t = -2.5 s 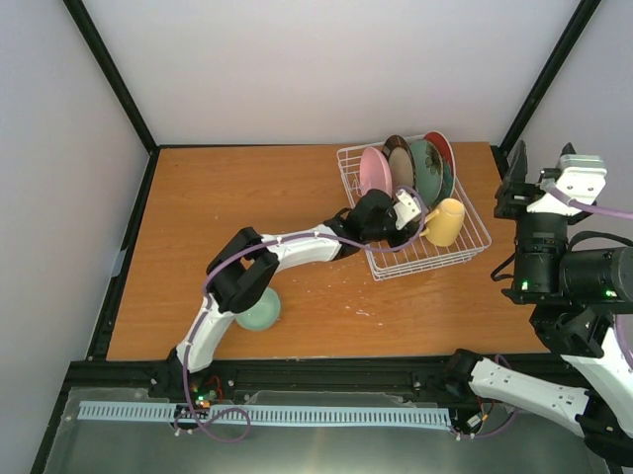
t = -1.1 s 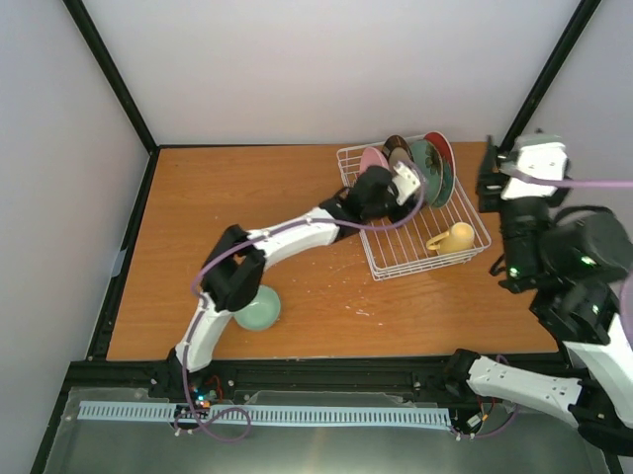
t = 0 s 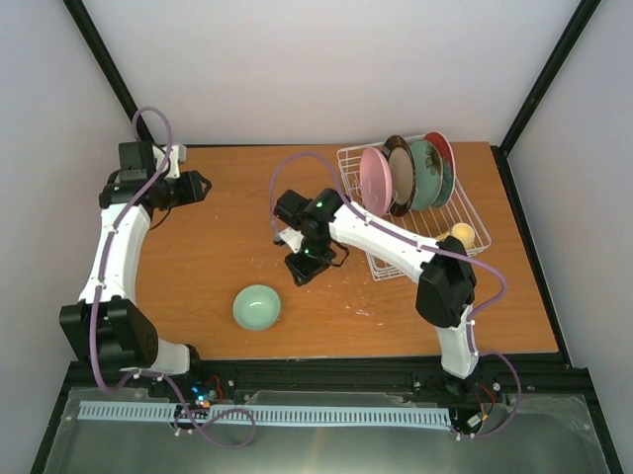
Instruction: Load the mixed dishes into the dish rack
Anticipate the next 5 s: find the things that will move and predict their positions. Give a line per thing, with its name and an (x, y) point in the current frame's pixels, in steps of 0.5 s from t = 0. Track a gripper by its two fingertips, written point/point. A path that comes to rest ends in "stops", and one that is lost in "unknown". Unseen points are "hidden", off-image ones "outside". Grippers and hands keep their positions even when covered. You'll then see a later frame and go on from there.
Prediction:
yellow mug: (452, 238) hidden (452, 238) hidden (417, 252) hidden (417, 252) (417, 252) hidden hidden hidden
light green bowl: (256, 307) (256, 307) (256, 307) (256, 307) (256, 307) (256, 307) (256, 307) (256, 307) (259, 294) (264, 277) (270, 250)
white wire dish rack: (412, 207) (412, 207) (411, 207) (399, 208) (388, 209) stops
pink plate: (375, 182) (375, 182) (374, 181) (367, 180) (359, 180) stops
brown-rimmed beige plate: (399, 176) (399, 176) (398, 176) (390, 177) (382, 178) stops
green floral plate: (424, 175) (424, 175) (423, 175) (415, 179) (405, 183) stops
red and teal plate: (438, 170) (438, 170) (437, 170) (430, 175) (423, 180) stops
robot's left gripper: (194, 189)/(209, 185) (199, 192)/(214, 188) (199, 194)/(213, 190) (199, 195)/(213, 191) (193, 194)/(208, 190) (191, 197)/(205, 192) (184, 200)/(198, 194) (185, 201)/(199, 195) (185, 201)/(199, 195) (185, 201)/(199, 195) (198, 197)/(204, 191)
robot's right gripper: (298, 284)/(307, 277) (384, 233)/(394, 230) (376, 260)/(385, 257) (344, 242)/(352, 238) (337, 228)/(349, 221) (298, 291)/(306, 280) (283, 305)/(293, 294) (278, 307)/(288, 296) (268, 305)/(279, 295) (267, 301)/(267, 300) (295, 230)/(296, 230)

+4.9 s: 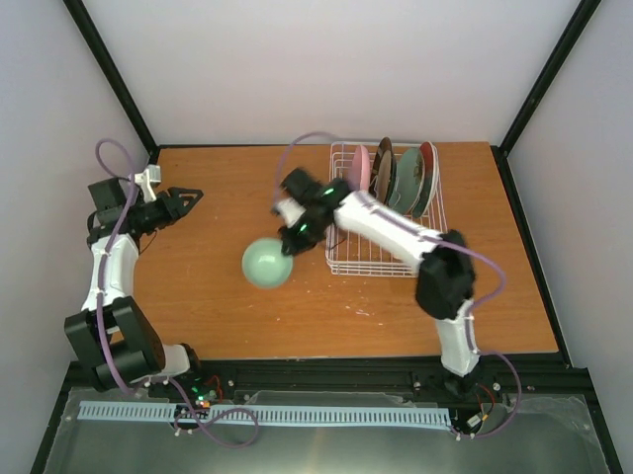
light green bowl: (267, 263) (284, 181) (270, 159) (262, 156) (260, 158) (260, 158) (270, 157) (285, 156) (307, 157) (362, 168) (380, 198)
robot's left gripper: (194, 199)/(202, 193) (211, 180)/(210, 178) (221, 171)/(215, 171) (237, 159)/(230, 162) (250, 158)/(245, 159) (247, 156)/(244, 157) (251, 160)/(248, 160) (260, 157)/(257, 157) (294, 147)/(292, 146) (348, 156)/(350, 155) (365, 183)/(373, 184)
robot's right gripper: (285, 253)/(286, 252) (293, 196)/(293, 196) (283, 159)/(283, 159) (267, 172)/(266, 172) (267, 171)/(267, 172) (268, 170)/(268, 170) (271, 175)/(270, 178) (294, 165)/(290, 171) (345, 154)/(343, 159) (421, 131)/(423, 133) (451, 143)/(453, 144)

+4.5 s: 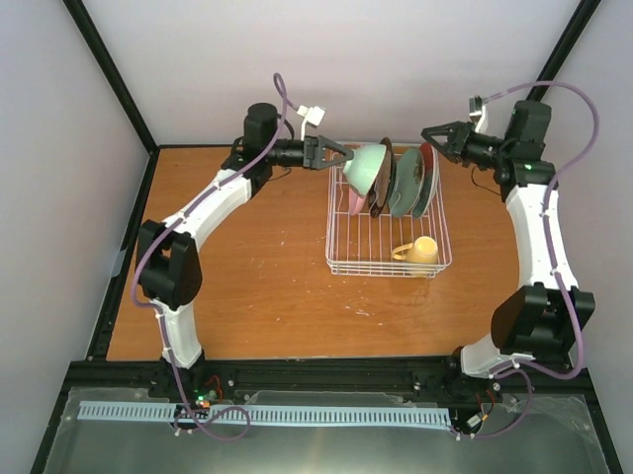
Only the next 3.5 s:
light green bowl: (365, 169) (381, 200) (373, 225) (372, 246) stops
robot's left gripper: (350, 157)/(352, 155) (364, 185)/(373, 185) (356, 206)/(369, 210) (363, 225)/(377, 234) (370, 239)/(370, 239) (363, 230)/(367, 235) (225, 100)/(271, 106) (215, 166)/(243, 159)
robot's right gripper: (424, 132)/(425, 134) (451, 142)/(454, 144) (453, 144)/(456, 146) (456, 146)/(459, 147) (458, 146)/(461, 147) (459, 146)/(463, 148) (463, 192)/(470, 195) (483, 207)/(492, 210)

